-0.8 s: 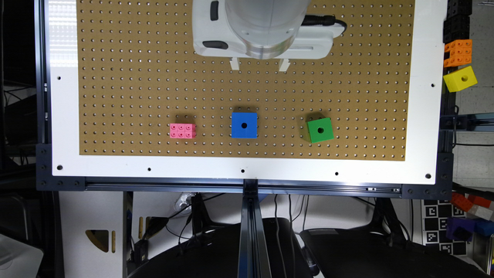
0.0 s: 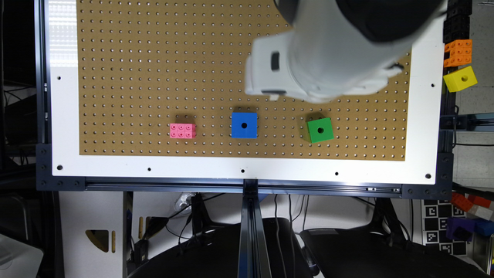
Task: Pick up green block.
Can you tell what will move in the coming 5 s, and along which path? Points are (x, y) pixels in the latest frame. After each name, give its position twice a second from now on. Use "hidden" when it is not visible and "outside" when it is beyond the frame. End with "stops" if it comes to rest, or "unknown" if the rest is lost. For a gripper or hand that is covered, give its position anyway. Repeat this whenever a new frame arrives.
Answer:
gripper: (297, 95) (323, 109) (321, 110) (334, 115) (329, 118) (327, 126) (325, 132) (321, 131) stops

